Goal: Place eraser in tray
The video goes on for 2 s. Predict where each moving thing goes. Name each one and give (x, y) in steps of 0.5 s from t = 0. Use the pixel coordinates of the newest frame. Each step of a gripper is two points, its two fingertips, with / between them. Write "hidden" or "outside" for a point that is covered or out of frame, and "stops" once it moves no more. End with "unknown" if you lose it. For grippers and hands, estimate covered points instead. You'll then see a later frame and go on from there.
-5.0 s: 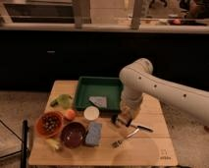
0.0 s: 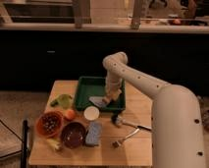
robot's right gripper: (113, 98)/(112, 97) (113, 98)/(112, 97) (117, 101)/(110, 95) (118, 102)/(109, 94) (120, 103)/(107, 90)

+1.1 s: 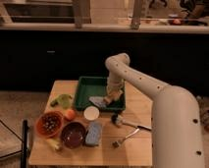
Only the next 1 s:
robot's right gripper: (117, 101)/(110, 95) (118, 102)/(109, 94) (120, 103)/(107, 90)

